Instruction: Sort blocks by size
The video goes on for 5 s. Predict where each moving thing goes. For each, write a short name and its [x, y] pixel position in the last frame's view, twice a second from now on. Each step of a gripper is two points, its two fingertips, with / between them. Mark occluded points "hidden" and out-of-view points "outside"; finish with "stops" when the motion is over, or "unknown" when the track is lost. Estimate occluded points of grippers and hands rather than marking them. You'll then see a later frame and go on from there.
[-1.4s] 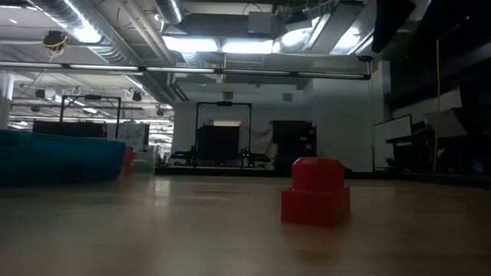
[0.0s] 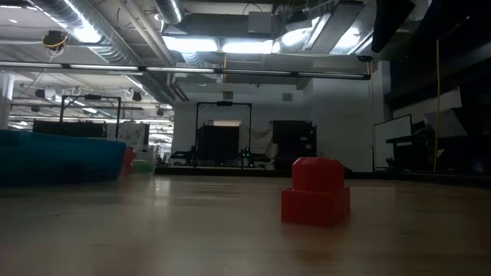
red toy block: [315, 192] [315, 192] [315, 192] [315, 192] [315, 192] [315, 192] [273, 168] [206, 89] [179, 29] [178, 13] [184, 13]
robot's left gripper: outside outside outside outside outside outside/[5, 8] [22, 51]/[38, 30] [90, 63]/[109, 44] [158, 29]/[171, 3] [176, 28]/[190, 4] [184, 18]/[193, 2]
robot's right gripper: [414, 42]/[377, 40] [414, 41]/[376, 39] [408, 37]/[371, 35] [390, 35]/[345, 31] [374, 111]/[309, 96] [363, 175]/[294, 164] [327, 197]/[289, 188] [209, 95]/[194, 79] [191, 34]/[183, 18] [188, 29]/[180, 13] [187, 29]/[179, 12]

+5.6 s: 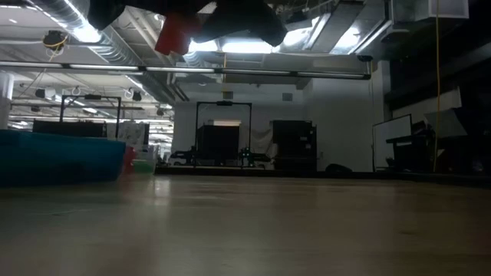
red toy block: [176, 33] [156, 58] [129, 75] [127, 106] [121, 129] [114, 137] hidden hidden hidden hidden hidden
orange-red toy block: hidden hidden hidden hidden hidden hidden hidden hidden [488, 209] [353, 140] [205, 67]
robot's left gripper: [190, 15]/[191, 14] [171, 53]/[171, 53] [141, 82]/[141, 82] [136, 105]/[138, 105] [131, 132]/[133, 132] [124, 134]/[131, 135] [142, 126]/[147, 126] [168, 107]/[173, 106] [177, 53]/[180, 49] [165, 10]/[166, 3] outside
robot's right gripper: [195, 31]/[185, 7] [255, 33]/[241, 13] [345, 67]/[312, 65] [466, 84]/[400, 86] outside/[484, 65] outside outside outside outside [402, 140]/[376, 133] [176, 38]/[176, 35]

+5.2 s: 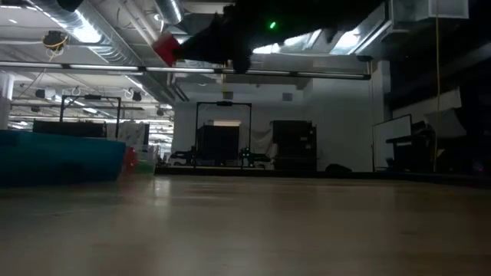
orange-red toy block: [167, 49] [140, 71] [112, 93] [105, 119] hidden hidden hidden hidden hidden hidden hidden
robot's left gripper: outside outside outside outside outside outside [130, 19]/[130, 14] [131, 21]/[132, 16] [131, 21]/[132, 16] [129, 15]/[130, 10] [128, 15]/[128, 11]
robot's right gripper: [173, 44]/[176, 41] [148, 71]/[152, 69] [110, 83]/[116, 80] [107, 104]/[117, 98] [131, 110]/[138, 98] [258, 82]/[240, 80] [443, 76]/[386, 93] outside outside outside [454, 175]/[409, 171]

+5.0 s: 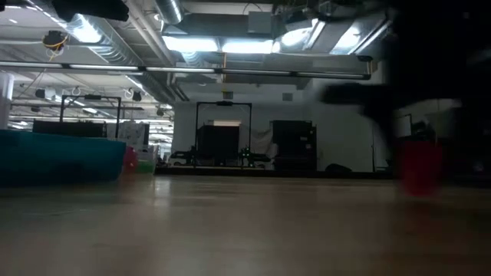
dark red toy block: [420, 167] [245, 103] [186, 79] [186, 78] [186, 78] [197, 90] [203, 97] [205, 98] [202, 100] [200, 100] [198, 97]
robot's left gripper: [128, 15]/[128, 11] [130, 13]/[131, 9] [132, 16]/[133, 11] [147, 49]/[156, 41] [173, 53]/[186, 39] [180, 65]/[193, 52] [189, 84]/[204, 73] [195, 91]/[210, 80] [195, 90]/[209, 81] [192, 83]/[196, 83] [186, 89]/[192, 90]
robot's right gripper: [454, 175]/[409, 171] [184, 83]/[179, 71] [184, 77]/[184, 69] [181, 72]/[181, 63] [181, 71]/[181, 63] [193, 85]/[194, 77] [199, 94]/[199, 85] [199, 94]/[198, 85] [199, 97]/[198, 88] [197, 98]/[195, 90] [192, 93]/[191, 84]

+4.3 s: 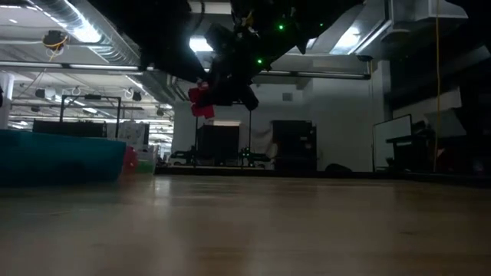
dark red toy block: [201, 101] [199, 98] [196, 95] [196, 95] [196, 95] [206, 85] [212, 64] [207, 33] [202, 2] stops
robot's left gripper: [197, 80]/[206, 77] [187, 87]/[191, 89] [187, 89]/[192, 90] [188, 93]/[191, 92] [188, 93]/[191, 92] [182, 96]/[186, 97] [176, 57]/[180, 52] [192, 12]/[191, 2] [200, 22]/[200, 12] [209, 19]/[210, 10] [211, 12]/[212, 3]
robot's right gripper: [197, 97]/[195, 89] [196, 97]/[195, 89] [190, 90]/[189, 81] [189, 88]/[188, 80] [190, 89]/[188, 80] [196, 95]/[193, 86] [205, 19]/[204, 13] outside outside outside outside

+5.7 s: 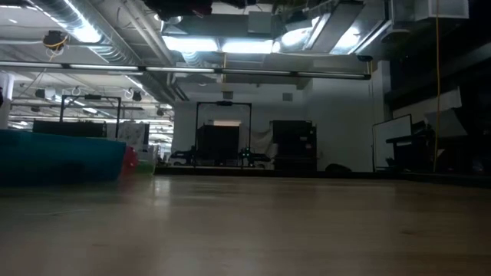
dark red toy block: [199, 4] [177, 38] [155, 73] [138, 116] [134, 140] hidden hidden hidden hidden hidden hidden
robot's left gripper: [211, 10]/[211, 5] [207, 15]/[209, 9] [151, 77]/[156, 77] [128, 122]/[134, 126] [115, 145]/[123, 151] [105, 107]/[113, 110] [112, 30]/[110, 12] [141, 38]/[130, 22] [141, 60]/[132, 49] [138, 105]/[137, 99] [138, 101]/[138, 92]
robot's right gripper: outside outside outside outside [369, 14]/[354, 24] [380, 31]/[365, 38] [394, 44]/[381, 48] [399, 69]/[384, 69] [401, 82]/[384, 80] stops

